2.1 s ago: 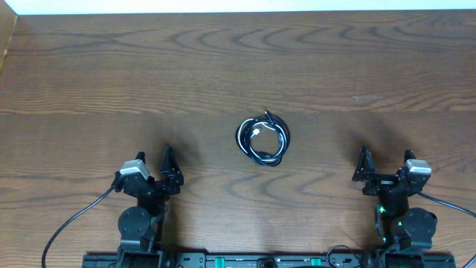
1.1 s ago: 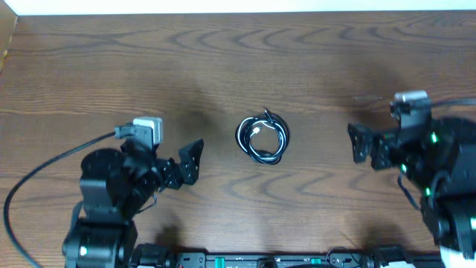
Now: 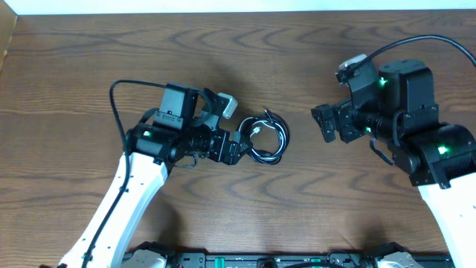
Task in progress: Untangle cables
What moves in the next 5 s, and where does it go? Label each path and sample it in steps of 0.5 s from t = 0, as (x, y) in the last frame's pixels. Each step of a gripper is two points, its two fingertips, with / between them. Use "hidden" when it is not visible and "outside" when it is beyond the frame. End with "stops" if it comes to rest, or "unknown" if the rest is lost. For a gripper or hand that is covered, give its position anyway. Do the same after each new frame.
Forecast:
white cable: (262, 138) (262, 138) (262, 138) (262, 138) (262, 138) (262, 138) (262, 138) (264, 138) (266, 140) (266, 125) (261, 144)
short black cable: (265, 138) (265, 138) (265, 138) (265, 138) (265, 138) (265, 138) (265, 138) (266, 138) (271, 141) (271, 127) (262, 155)
long black USB cable: (263, 138) (263, 138) (263, 138) (263, 138) (263, 138) (263, 138) (263, 138) (265, 138) (268, 141) (266, 118) (255, 120)
robot's left gripper: (226, 134)/(252, 147) (233, 139)/(252, 149) (229, 132)/(252, 144) (229, 124)/(254, 138) (241, 137)/(263, 149) (239, 133)/(260, 143) (247, 138)/(256, 143) (245, 137)/(260, 144) (252, 142)/(253, 142) (260, 96)/(261, 96) (245, 70)/(247, 71)
robot's right gripper: (313, 111)/(353, 93) (321, 106)/(339, 98) (316, 105)/(344, 93) (317, 105)/(349, 92) (314, 107)/(346, 94) (309, 110)/(341, 96) (308, 110)/(340, 97) (308, 110)/(340, 97) (308, 110)/(340, 96) (309, 109)/(339, 96) (299, 110)/(324, 97)

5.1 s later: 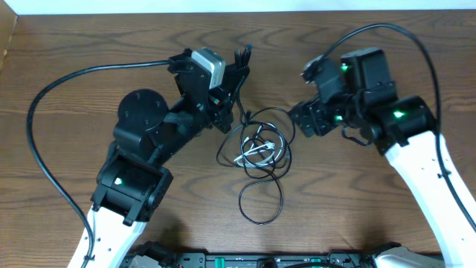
white cable: (260, 148) (260, 142) (259, 136) (267, 133) (281, 133) (295, 132) (295, 132) (295, 132) (302, 110) (334, 65) (426, 69)
short black cable: (260, 161) (263, 157) (267, 153) (278, 144) (295, 131) (312, 118) (312, 116) stops
long black USB cable: (253, 121) (256, 116) (259, 112) (265, 116) (274, 125) (283, 134) (283, 134) (283, 134) (286, 129) (291, 123) (292, 124)
robot's left gripper: (245, 65)/(247, 67) (241, 62)/(243, 64) (233, 73)/(235, 74) (209, 86)/(250, 108) (219, 87)/(258, 105) (214, 95)/(253, 112) (212, 101)/(251, 118) (212, 104)/(250, 121) (212, 104)/(250, 122) (216, 105)/(253, 121) (217, 104)/(253, 121)
robot's right gripper: (289, 115)/(314, 100) (267, 128)/(287, 112) (271, 110)/(271, 110) (327, 47)/(327, 47) (299, 64)/(325, 52) (290, 100)/(328, 102) (285, 104)/(312, 112) (292, 116)/(304, 120) (311, 53)/(311, 53) outside outside

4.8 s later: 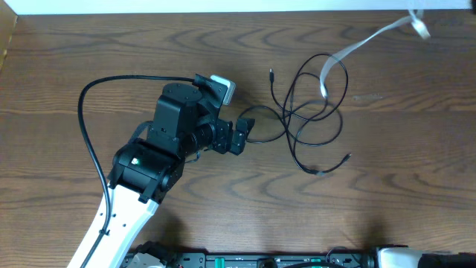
white cable: (368, 42) (464, 86) (460, 85) hidden hidden hidden hidden hidden hidden hidden hidden
short black cable: (311, 113) (311, 113) (311, 113) (311, 113) (311, 113) (311, 113) (311, 113) (310, 111) (306, 100) (302, 101) (303, 104)
long black USB cable: (292, 124) (293, 124) (293, 124) (293, 124) (293, 124) (293, 124) (293, 124) (295, 116) (306, 76) (301, 67) (309, 67)
robot's right gripper: outside outside outside outside outside (353, 63)/(384, 59) (326, 106)/(347, 88) (335, 104)/(335, 104) (359, 11)/(359, 11) outside outside

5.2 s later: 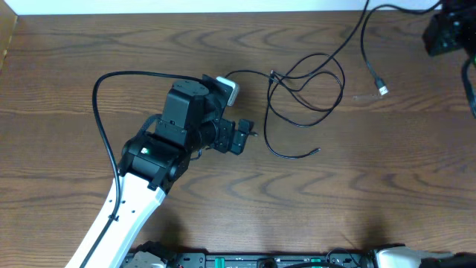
short black cable: (303, 106) (303, 106) (303, 106) (303, 106) (303, 106) (303, 106) (304, 105) (305, 102) (307, 98) (319, 44) (321, 56)
long black USB cable: (312, 67) (287, 82) (281, 93) (276, 109) (271, 108) (267, 107) (266, 107) (266, 107) (266, 107) (266, 115) (274, 129)
robot's left gripper: (216, 107)/(252, 124) (219, 107)/(255, 125) (219, 109)/(254, 127) (218, 112)/(253, 129) (217, 114)/(252, 132) (216, 117)/(251, 135) (218, 119)/(253, 137) (223, 121)/(257, 141) stops
robot's right gripper: outside (340, 23)/(340, 23) (299, 55)/(340, 37) (312, 55)/(351, 50) (329, 61)/(359, 57) (324, 72)/(345, 60) (326, 65)/(346, 54) (339, 65)/(339, 65) (348, 46)/(348, 46) outside outside

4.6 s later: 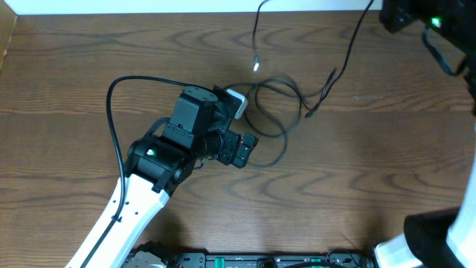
short black cable: (320, 36) (321, 61) (348, 54) (376, 31) (398, 32) (443, 66) (466, 92) (470, 103) (463, 105) stops
long black USB cable: (266, 118) (276, 131) (281, 134) (288, 126) (292, 121) stops
robot's left gripper: (223, 121)/(257, 141) (223, 121)/(257, 141) (222, 123)/(256, 143) (229, 122)/(261, 145) (251, 129)/(275, 157) (253, 126)/(276, 154) (253, 127)/(276, 155) (253, 127)/(276, 155) (254, 121)/(278, 149) (211, 109)/(248, 117) (195, 120)/(233, 124)
robot's right gripper: outside outside outside outside outside outside outside outside outside (353, 49)/(386, 47) (296, 97)/(306, 67)

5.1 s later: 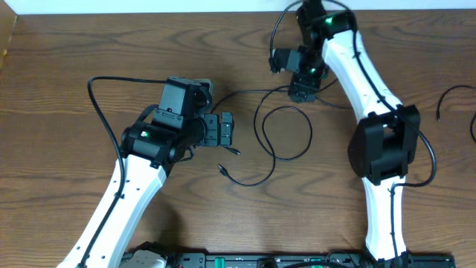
long black USB cable: (292, 121) (291, 121) (287, 123) (285, 103) (330, 68) (435, 97) (443, 100) stops
robot's right gripper: (295, 101)/(302, 71) (285, 108)/(287, 83) (280, 101)/(280, 101) (283, 94)/(283, 94) outside outside outside (445, 77)/outside (438, 96)/(471, 99) (425, 119)/(457, 119) (449, 122)/(449, 122)

